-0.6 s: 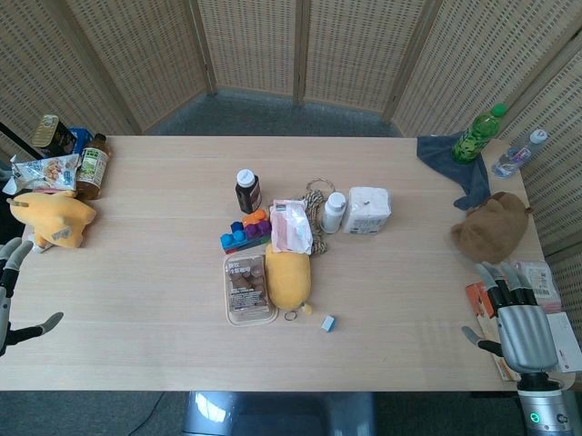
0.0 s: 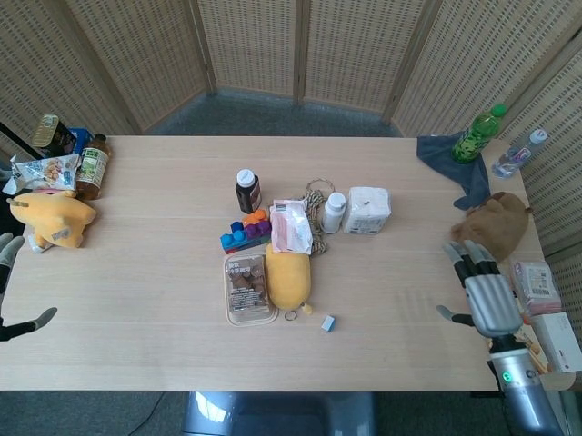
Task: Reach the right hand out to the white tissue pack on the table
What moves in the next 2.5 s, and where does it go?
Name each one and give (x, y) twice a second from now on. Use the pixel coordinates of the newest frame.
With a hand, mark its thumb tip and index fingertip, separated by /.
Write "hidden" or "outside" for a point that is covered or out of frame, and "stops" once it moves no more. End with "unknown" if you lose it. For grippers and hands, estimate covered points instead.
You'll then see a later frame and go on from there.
left robot hand: (55, 310)/(23, 238) (47, 304)/(15, 237) (41, 301)/(10, 236) (43, 301)/(14, 238) (46, 302)/(18, 239) (49, 302)/(21, 239)
right robot hand: (437, 307)/(446, 245) (381, 255)/(376, 195) (376, 231)/(363, 175) (375, 228)/(365, 179) (377, 225)/(370, 189) (378, 219)/(372, 181)

